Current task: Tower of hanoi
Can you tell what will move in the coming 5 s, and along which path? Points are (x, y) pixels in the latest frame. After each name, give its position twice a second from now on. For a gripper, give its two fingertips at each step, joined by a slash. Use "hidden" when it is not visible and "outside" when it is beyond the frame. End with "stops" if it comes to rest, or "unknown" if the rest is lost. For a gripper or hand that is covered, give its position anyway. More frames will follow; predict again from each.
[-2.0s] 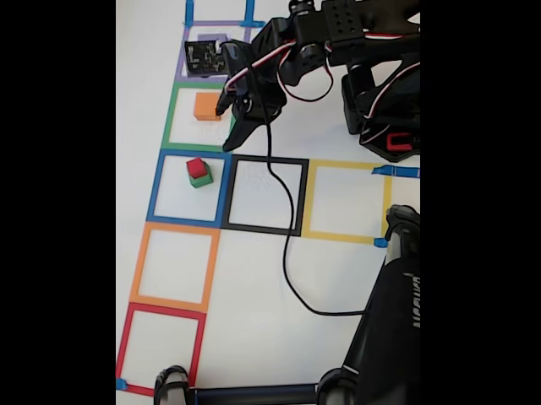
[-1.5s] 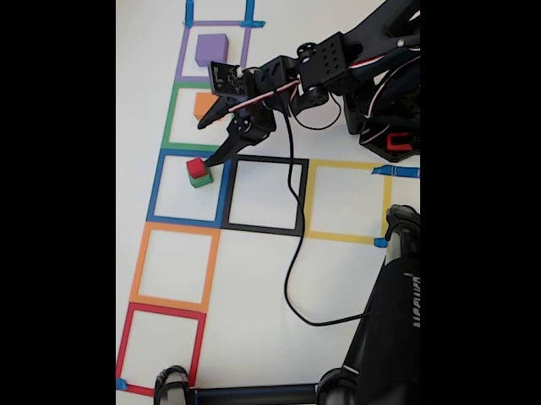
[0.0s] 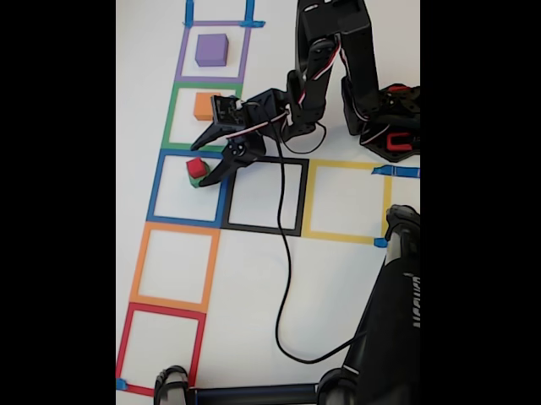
small red cube: (196, 167) (196, 167) (196, 167) (196, 166) (189, 157) (176, 144) (182, 89) (195, 17) hidden (209, 6) (205, 19)
black robot gripper: (191, 149)/(200, 186) (187, 155)/(195, 192) (189, 157)/(194, 183) (192, 156)/(195, 176) (185, 147)/(189, 167) (173, 133)/(176, 155) (181, 77)/(183, 102) (195, 4)/(195, 31) (206, 0)/(203, 2) (211, 0)/(205, 17) (208, 9)/(201, 29)

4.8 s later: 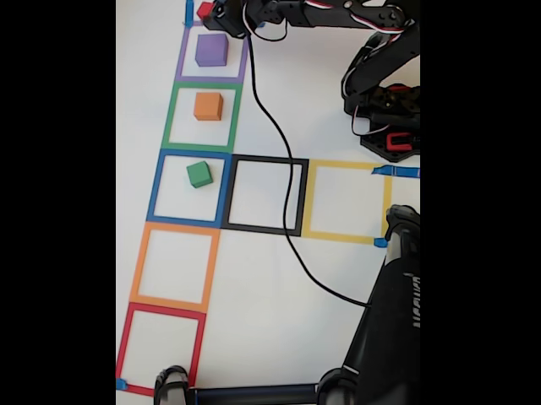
small red cube: (207, 13) (202, 28) (214, 44) (211, 44) stops
black robot gripper: (210, 3)/(203, 23) (205, 18)/(199, 38) (216, 35)/(210, 53) (214, 35)/(206, 53) (210, 32)/(201, 53) (203, 27)/(192, 51) (197, 13)/(184, 41) (217, 17)/(209, 42) (242, 34)/(241, 53) (250, 71)/(254, 90) (230, 119)/(238, 147)

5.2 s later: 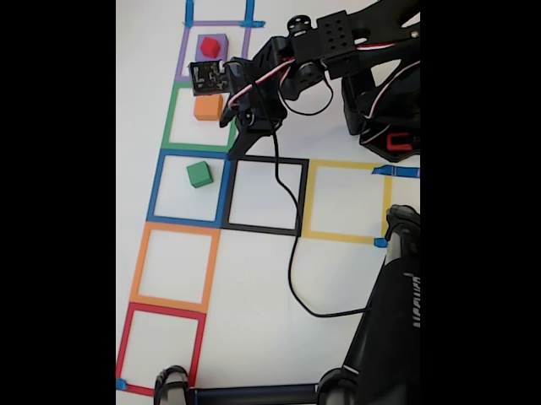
green cube: (200, 174) (200, 174) (200, 174) (200, 174) (200, 174) (200, 174) (200, 174) (200, 174) (199, 173) (194, 174) (169, 160)
black robot gripper: (221, 127)/(228, 159) (208, 129)/(213, 164) (200, 138)/(207, 173) (194, 147)/(202, 183) (190, 156)/(198, 192) (191, 158)/(199, 194) (193, 159)/(201, 194) (195, 160)/(202, 189) (195, 161)/(201, 185) (191, 161)/(196, 186) (167, 146)/(171, 173)

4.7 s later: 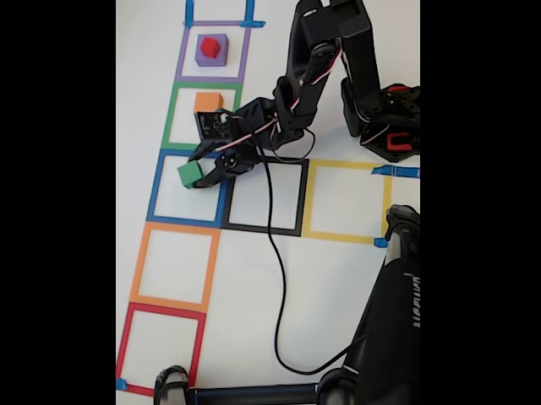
green cube: (191, 175) (155, 151) (154, 111) (178, 60) (198, 49) (203, 67) (201, 79) (200, 86) (201, 91) (206, 96) (205, 95)
black robot gripper: (188, 161)/(194, 186) (153, 135)/(157, 165) (154, 94)/(155, 126) (177, 44)/(178, 75) (198, 34)/(198, 63) (203, 53)/(201, 80) (203, 65)/(197, 90) (203, 73)/(197, 97) (205, 78)/(200, 103) (211, 84)/(205, 108) (209, 83)/(203, 108)

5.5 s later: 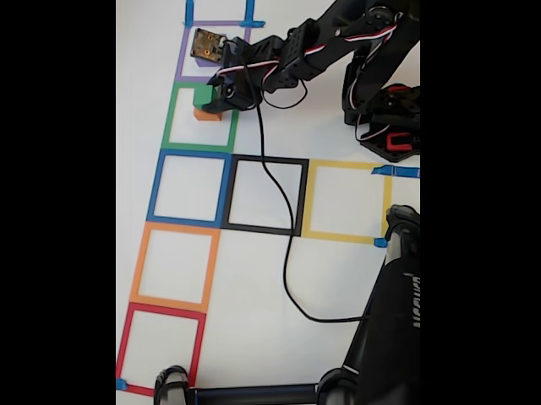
black robot gripper: (207, 84)/(201, 109) (203, 84)/(198, 109) (203, 82)/(198, 106) (204, 82)/(199, 107) (205, 83)/(199, 108) (209, 84)/(204, 109) (209, 84)/(204, 109) (209, 85)/(204, 111) (200, 78)/(195, 106) (201, 52)/(196, 77) (211, 8)/(208, 28)

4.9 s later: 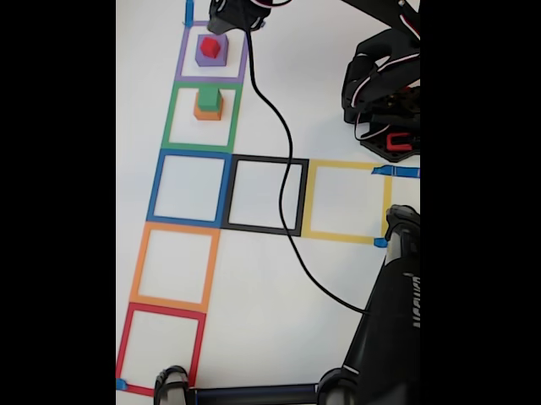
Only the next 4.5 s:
black robot gripper: (211, 8)/(208, 28) outside outside (221, 8)/(205, 35) (217, 18)/(202, 45) (214, 28)/(198, 55) (213, 33)/(199, 59) (213, 36)/(201, 61) (215, 38)/(204, 59) (216, 39)/(206, 56)

